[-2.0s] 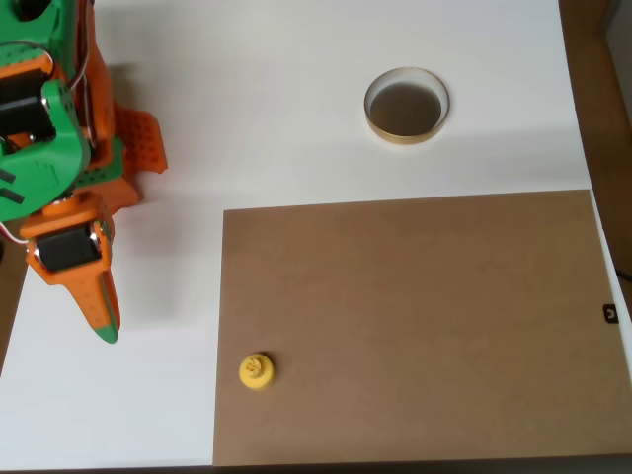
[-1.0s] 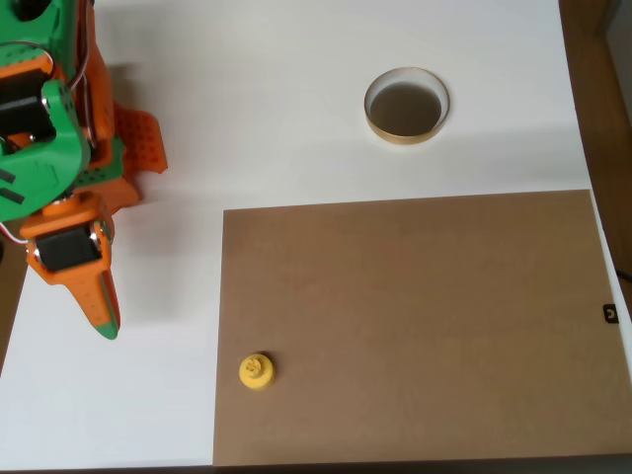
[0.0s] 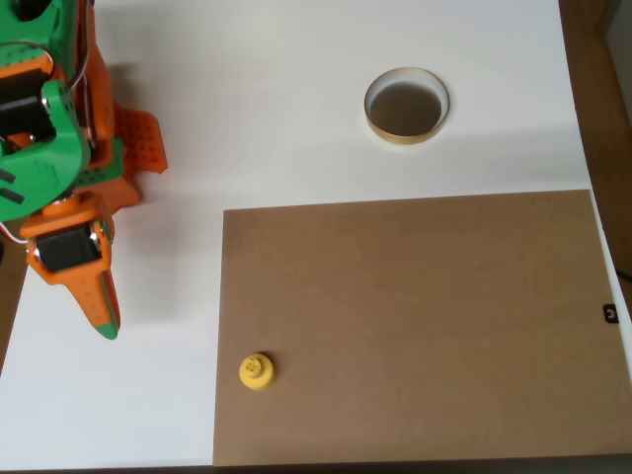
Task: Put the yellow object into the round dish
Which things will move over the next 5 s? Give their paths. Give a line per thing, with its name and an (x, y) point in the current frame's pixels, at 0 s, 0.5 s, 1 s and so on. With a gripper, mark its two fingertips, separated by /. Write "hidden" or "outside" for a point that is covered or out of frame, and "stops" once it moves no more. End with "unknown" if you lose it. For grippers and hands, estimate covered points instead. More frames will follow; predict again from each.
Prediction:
gripper: (115, 335)/(115, 335) (115, 335)/(115, 335) (115, 335)/(115, 335) (107, 338)/(106, 343) (131, 321)/(131, 335) (125, 324)/(123, 338) (125, 323)/(122, 338) (134, 327)/(132, 345) (150, 334)/(155, 358) (190, 334)/(213, 369) (224, 337)/(260, 376)

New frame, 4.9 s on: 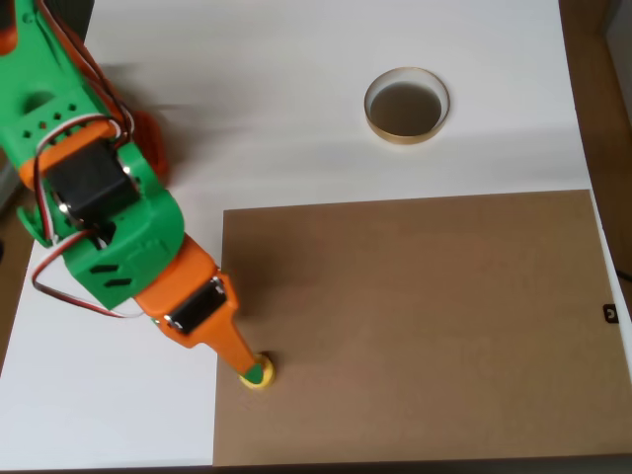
small yellow peg: (257, 371) (257, 371) hidden hidden (249, 357) (249, 276) (294, 184) (323, 147) (352, 110) (377, 80) (386, 79)
gripper: (217, 338)/(251, 377) (240, 347)/(278, 387) (246, 356)/(279, 393) (248, 360)/(262, 375) (245, 356)/(257, 370) (250, 282)/(262, 289) (297, 190)/(314, 187) (342, 131)/(361, 125) (357, 94)/(376, 86) (370, 93)/(388, 85) (378, 91)/(395, 83)

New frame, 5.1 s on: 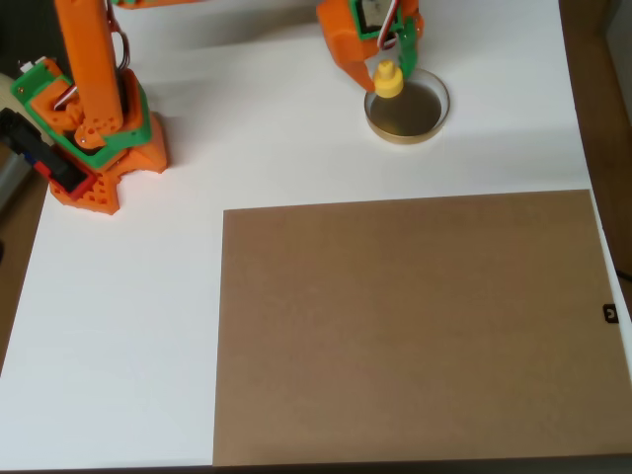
small yellow peg: (388, 79) (398, 85) (408, 93) (414, 97) stops
gripper: (377, 90)/(394, 82) (385, 95)/(402, 89) (397, 102)/(414, 96) (399, 104)/(416, 98) (395, 100)/(430, 88) (400, 111)/(438, 101) (398, 142)/(441, 135) (352, 227)/(395, 232) (267, 282)/(298, 298) (185, 315)/(198, 341) (174, 331)/(184, 357)

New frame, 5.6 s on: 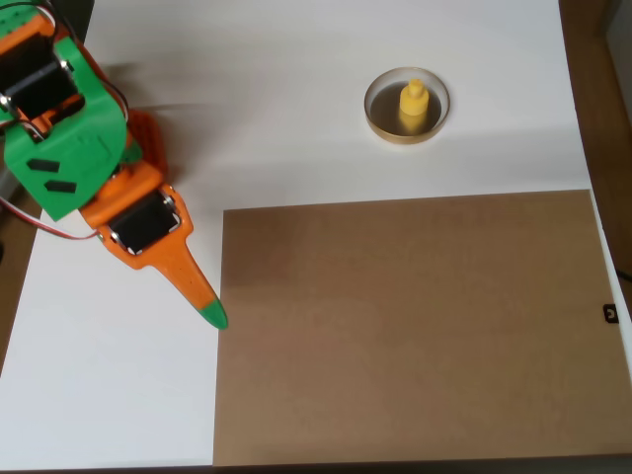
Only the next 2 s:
gripper: (205, 307)/(222, 326) (191, 300)/(200, 311) (195, 302)/(206, 318) (178, 314)/(183, 335) (180, 315)/(187, 334)

